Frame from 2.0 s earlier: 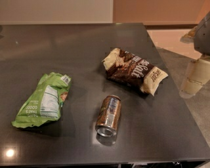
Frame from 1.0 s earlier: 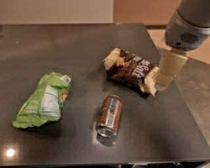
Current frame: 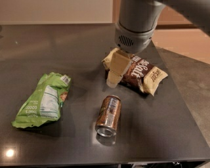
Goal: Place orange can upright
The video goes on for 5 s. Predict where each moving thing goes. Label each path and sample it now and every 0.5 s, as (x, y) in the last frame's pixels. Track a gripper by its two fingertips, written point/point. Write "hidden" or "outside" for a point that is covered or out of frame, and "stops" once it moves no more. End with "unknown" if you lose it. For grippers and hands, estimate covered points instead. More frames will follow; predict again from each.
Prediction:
robot gripper: (111, 86)/(136, 45) (104, 88)/(142, 49) (102, 87)/(144, 49) (97, 83)/(146, 54) (90, 83)/(145, 64) (82, 87)/(141, 81) (78, 93)/(136, 95) (80, 98)/(138, 107) (83, 102)/(141, 115) (85, 107)/(143, 123) (92, 109)/(139, 122)

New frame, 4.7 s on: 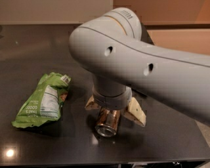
orange can: (109, 116) (113, 115) (116, 114) (116, 101) (115, 89) (113, 79) (111, 73) (108, 69) (105, 70) (106, 71) (111, 78)
robot gripper: (86, 109)/(144, 125) (95, 109)/(137, 120) (104, 109)/(130, 115) (103, 99)/(129, 99) (102, 88)/(126, 83) (100, 80)/(122, 71) (99, 74)/(116, 64) (96, 70)/(111, 61) (93, 71)/(109, 62) (95, 72)/(109, 63) (100, 79)/(112, 69)

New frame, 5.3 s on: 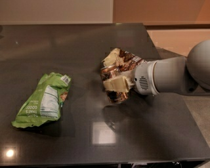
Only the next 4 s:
orange can: (114, 84) (107, 90) (99, 93) (96, 96) (97, 98) (99, 99) (101, 100) stops
robot gripper: (104, 85)/(114, 75) (98, 92)/(107, 81) (91, 97)/(100, 84) (88, 102)/(97, 87) (90, 104)/(99, 89) (92, 105)/(101, 89) (95, 106)/(103, 90) (95, 108)/(104, 92) (96, 109)/(106, 92)

